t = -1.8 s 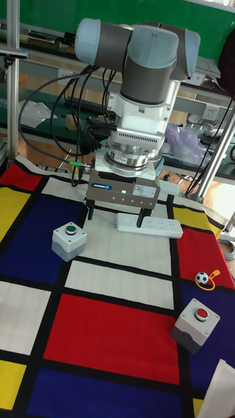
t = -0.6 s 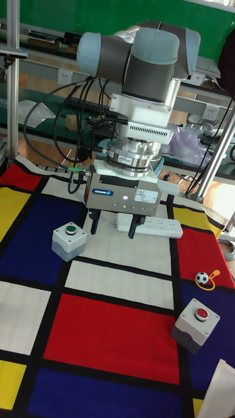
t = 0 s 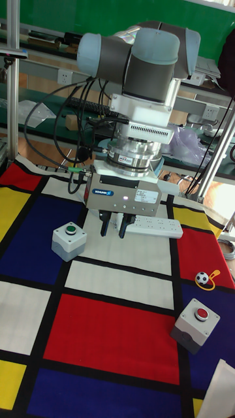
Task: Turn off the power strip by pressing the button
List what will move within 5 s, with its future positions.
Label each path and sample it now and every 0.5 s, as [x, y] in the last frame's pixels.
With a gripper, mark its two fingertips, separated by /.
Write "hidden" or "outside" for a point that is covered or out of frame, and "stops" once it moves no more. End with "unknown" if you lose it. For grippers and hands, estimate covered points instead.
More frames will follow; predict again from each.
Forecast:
robot gripper: [103, 235]/[122, 238] [108, 232]/[122, 234] [112, 229]/[122, 230] [116, 227]/[122, 228] [117, 229]/[123, 230] [118, 232]/[125, 233] [117, 233]/[124, 234] [118, 236]/[125, 237] [121, 241]/[128, 242] [122, 240]/[129, 241] [120, 235]/[126, 235]

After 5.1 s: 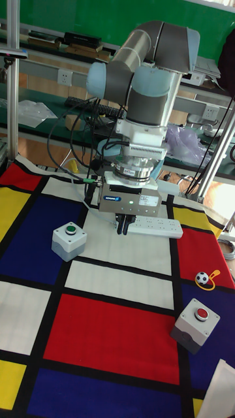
robot gripper: [119, 234]/[125, 234] [117, 230]/[122, 231] [116, 233]/[121, 234] [116, 235]/[126, 236] [115, 234]/[131, 235] [110, 228]/[131, 229] [107, 222]/[129, 225] [107, 218]/[129, 221] stops

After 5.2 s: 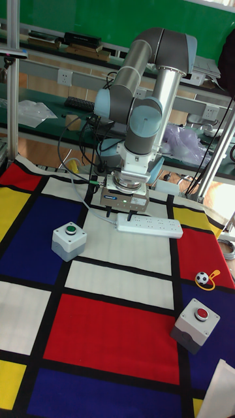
robot gripper: [108, 217]/[129, 220] [108, 217]/[129, 221] [108, 218]/[129, 221] [107, 218]/[128, 221] [107, 217]/[128, 221] [107, 216]/[128, 220] [107, 213]/[128, 217] [106, 219]/[129, 222] [107, 228]/[126, 230] [109, 241]/[121, 242] [109, 248]/[116, 249]

